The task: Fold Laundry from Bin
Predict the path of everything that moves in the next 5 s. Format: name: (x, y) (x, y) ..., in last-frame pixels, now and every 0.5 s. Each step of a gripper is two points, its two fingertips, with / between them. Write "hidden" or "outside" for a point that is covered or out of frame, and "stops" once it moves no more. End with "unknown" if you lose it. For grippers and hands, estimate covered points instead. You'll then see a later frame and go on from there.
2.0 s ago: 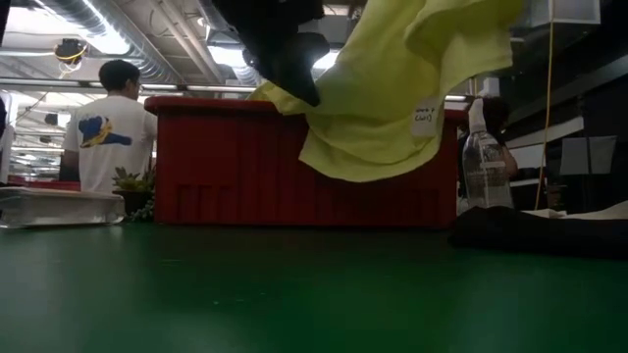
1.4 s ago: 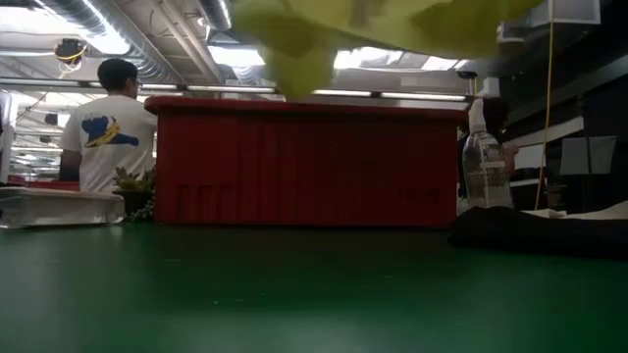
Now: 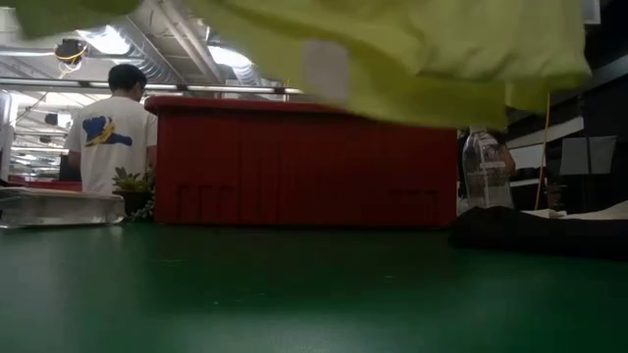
yellow T-shirt: (378, 24) (329, 65) (280, 105) (315, 139) (370, 172) (386, 183) (388, 184) (388, 184) (368, 184) (342, 140) (342, 110)
left gripper: outside outside outside outside (104, 81)/(111, 76) (155, 110)/(144, 104) (182, 194)/(165, 186) (179, 214)/(171, 211) (203, 165)/(198, 163) outside outside

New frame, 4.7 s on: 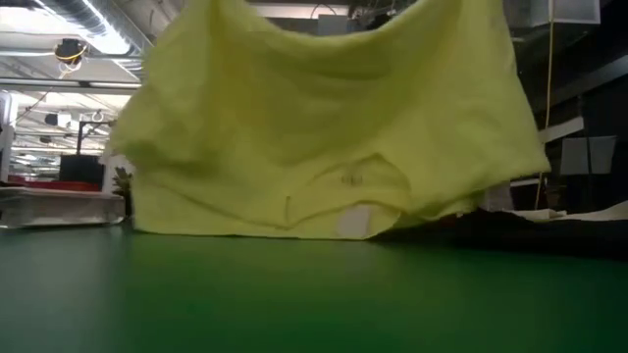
yellow T-shirt: (332, 123) (349, 102) (367, 81) (376, 70) (370, 74) (364, 78) (326, 88) (318, 127) (438, 155) (513, 157) (515, 157)
left gripper: outside outside outside outside outside outside outside outside (281, 98)/(289, 94) (337, 133)/(343, 128) (375, 188)/(375, 182)

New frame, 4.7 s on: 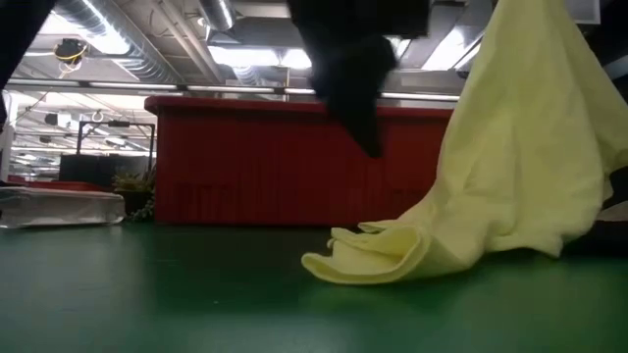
yellow T-shirt: (515, 157) (515, 157) (515, 157) (505, 158) (468, 158) (388, 155) (300, 160) (263, 194) (255, 206) (255, 214) (257, 216)
left gripper: (375, 157)/(380, 151) (376, 209)/(372, 202) (371, 231)/(368, 228) (346, 222)/(344, 218) (262, 142)/(264, 138) outside outside outside outside outside outside
right gripper: outside outside outside outside outside outside outside (343, 34)/(350, 37) (352, 52)/(369, 50) (415, 62)/(447, 50) (440, 107)/(486, 102)

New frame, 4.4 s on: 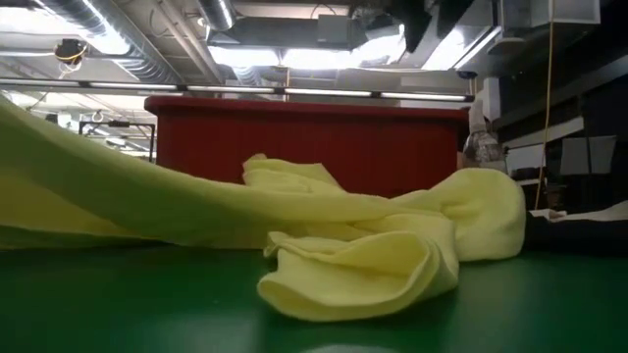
yellow T-shirt: (255, 214) (257, 216) (259, 218) (263, 219) (275, 218) (302, 171) (309, 125) (307, 108) (310, 97) (336, 88) (334, 76)
right gripper: (410, 53)/(439, 39) (435, 98)/(478, 92) (460, 143)/(518, 144) (481, 173)/(543, 181) (485, 148)/(513, 154) (546, 44)/(560, 43) outside outside outside outside outside

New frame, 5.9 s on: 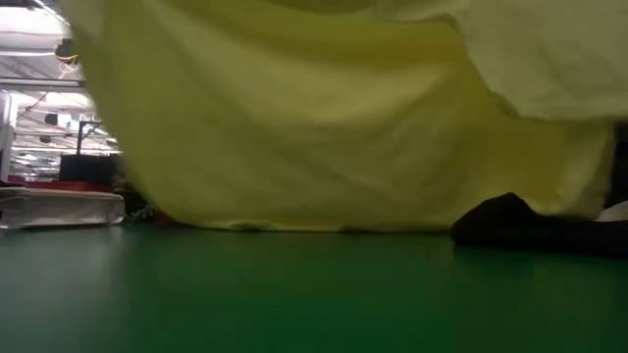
yellow T-shirt: (348, 83) (324, 93) (324, 93) (319, 90) (314, 86) (308, 84) (304, 86) (294, 72) (285, 58) (275, 44) (255, 24)

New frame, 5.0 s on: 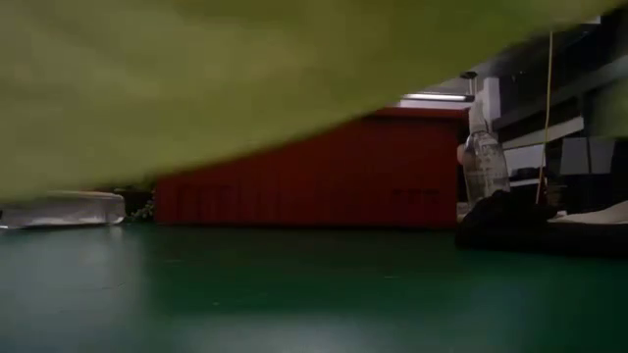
yellow T-shirt: (255, 24) (265, 59) (344, 92) (318, 60) (310, 94) (308, 113) (297, 88) (294, 75) (286, 67) (275, 59) (275, 88)

